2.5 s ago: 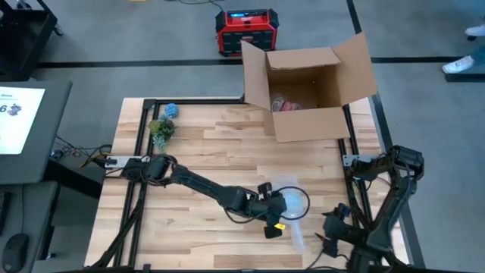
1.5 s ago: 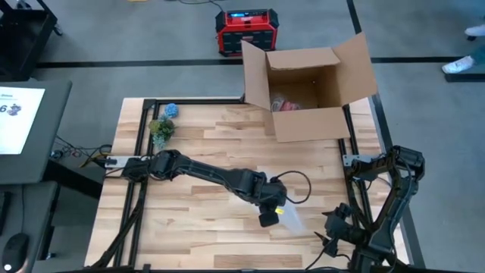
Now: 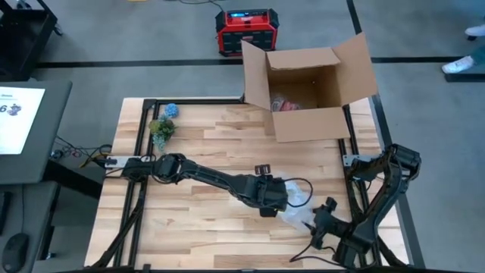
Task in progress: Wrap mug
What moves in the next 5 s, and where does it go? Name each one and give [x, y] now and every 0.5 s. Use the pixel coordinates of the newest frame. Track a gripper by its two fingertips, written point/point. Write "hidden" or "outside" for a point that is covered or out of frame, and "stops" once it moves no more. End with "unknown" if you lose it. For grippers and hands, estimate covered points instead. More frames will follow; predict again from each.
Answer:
white mug: [291, 204] [291, 204] [291, 204] [292, 205] [293, 206] [292, 215] [295, 224] [293, 225] [291, 228] [290, 230] [297, 231]
bubble wrap sheet: [293, 206] [292, 206] [291, 206] [292, 208] [295, 212] [292, 215] [294, 224] [293, 226] [291, 230] [290, 231] [297, 233]
left gripper: [279, 190]/[279, 195] [280, 192]/[279, 198] [276, 195]/[275, 206] [281, 196]/[279, 211] [296, 196]/[293, 210] [297, 203]/[294, 211] [302, 218]/[300, 223] [292, 218]/[289, 223] [282, 220]/[281, 226] [283, 218]/[282, 226] [286, 215]/[286, 224]
right gripper: [311, 209]/[302, 222] [302, 211]/[298, 216] [299, 211]/[297, 214] [300, 213]/[298, 216] [302, 215]/[299, 218] [297, 210]/[294, 214] [299, 215]/[296, 218] [300, 220]/[299, 224] [301, 222]/[299, 227] [299, 221]/[298, 229] [311, 224]/[307, 237]

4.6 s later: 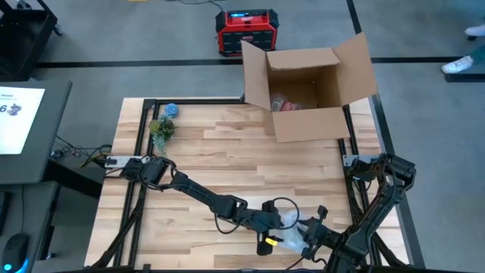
white mug: [290, 230] [299, 231] [299, 232] [299, 234] [296, 233] [291, 230] [286, 226] [283, 220] stops
bubble wrap sheet: [290, 231] [299, 233] [299, 234] [299, 235] [295, 234] [287, 230] [280, 226] [276, 221] stops
left gripper: [283, 218]/[283, 226] [287, 215]/[286, 223] [287, 215]/[286, 223] [288, 217]/[287, 225] [284, 215]/[283, 222] [276, 209]/[275, 214] [267, 205]/[267, 211] [255, 210]/[258, 227] [247, 216]/[249, 232] [239, 222]/[241, 238] [236, 232]/[237, 246]
right gripper: [299, 221]/[297, 229] [314, 225]/[309, 239] [312, 228]/[306, 242] [312, 230]/[308, 245] [311, 228]/[308, 242] [309, 223]/[306, 235] [306, 219]/[303, 229] [301, 216]/[298, 224] [292, 216]/[290, 225] [283, 216]/[282, 225] [283, 222]/[281, 233]

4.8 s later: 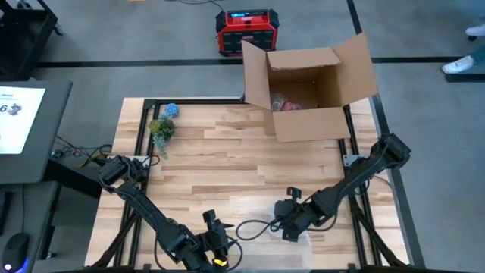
white mug: [281, 221] [281, 221] [281, 221] [281, 221] [281, 221] [284, 218] [286, 215] [288, 213] [287, 213] stops
bubble wrap sheet: [276, 222] [277, 222] [278, 222] [278, 222] [278, 222] [283, 220] [288, 218] [291, 217] [288, 217] [283, 216] [279, 218]
left gripper: [234, 225]/[236, 241] [238, 242]/[239, 254] [242, 258]/[241, 268] [247, 266]/[243, 271] [252, 269]/[246, 271] [263, 239]/[259, 249] [274, 210]/[272, 224] [283, 187]/[282, 205] [278, 194]/[277, 205] [269, 195]/[268, 201] [271, 201]/[269, 206]
right gripper: [278, 216]/[277, 226] [291, 232]/[288, 243] [304, 248]/[299, 259] [311, 255]/[306, 268] [314, 258]/[309, 271] [310, 256]/[308, 269] [305, 253]/[306, 267] [301, 244]/[304, 258] [301, 215]/[299, 224] [301, 215]/[299, 220] [302, 215]/[301, 219]

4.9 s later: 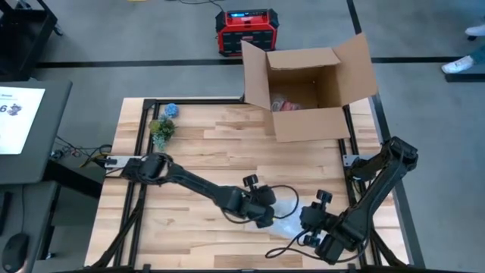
left gripper: [271, 201]/[269, 206] [269, 199]/[268, 205] [251, 184]/[250, 190] [233, 196]/[232, 201] [234, 199]/[233, 203] [234, 200]/[234, 204] [236, 205]/[235, 209] [241, 212]/[240, 216] [253, 214]/[252, 217] [262, 214]/[262, 218] [262, 214]/[261, 219]
right gripper: [302, 216]/[300, 221] [305, 209]/[303, 215] [274, 207]/[274, 213] [263, 209]/[263, 215] [266, 209]/[267, 217] [267, 213]/[268, 222] [276, 213]/[276, 221] [298, 212]/[296, 222] [298, 212]/[294, 221] [288, 210]/[284, 217] [269, 208]/[266, 215]

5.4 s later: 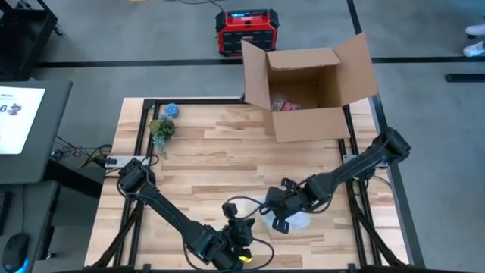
white mug: [280, 213] hidden hidden hidden [271, 211] [267, 210] hidden hidden hidden [267, 209] hidden
bubble wrap sheet: [281, 213] [279, 213] [277, 213] [275, 213] [272, 212] [267, 211] [268, 211] [269, 211] [264, 209] stops
left gripper: [255, 219]/[254, 223] [255, 219]/[254, 222] [254, 221]/[253, 225] [253, 222]/[252, 226] [253, 221]/[252, 225] [258, 219]/[257, 224] [258, 217]/[257, 222] [258, 214]/[257, 219] [249, 218]/[248, 222] [245, 216]/[244, 221] [237, 212]/[236, 216]
right gripper: [264, 205]/[262, 212] [261, 209]/[259, 214] [260, 206]/[258, 214] [265, 205]/[263, 214] [273, 208]/[271, 216] [263, 207]/[261, 215] [256, 207]/[256, 215] [258, 203]/[258, 211] [247, 205]/[247, 211] [262, 196]/[262, 208] [249, 202]/[249, 209]

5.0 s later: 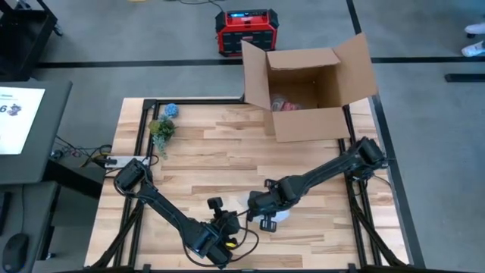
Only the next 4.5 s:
white mug: hidden hidden [266, 208] [272, 206] [278, 204] [301, 112] [302, 89] [296, 111] [292, 148] [295, 140]
bubble wrap sheet: [264, 209] [263, 209] [263, 208] [268, 204] [272, 200] [301, 106] [301, 87] [295, 110] [292, 147] [295, 139]
cardboard box: [306, 91] [306, 91] [306, 91] [306, 91] [306, 91] [306, 91] [306, 91] [306, 105] [311, 143] [313, 159]
wrapped red item: [286, 107] [286, 107] [286, 107] [286, 107] [286, 107] hidden [286, 107] [286, 107] hidden [289, 177]
right gripper: [249, 202]/[249, 209] [264, 203]/[265, 212] [277, 203]/[278, 214] [283, 200]/[283, 211] [288, 197]/[288, 208] [309, 108]/[307, 118] [297, 81]/[296, 90] [288, 99]/[289, 108] [285, 133]/[287, 143] [290, 136]/[290, 146]

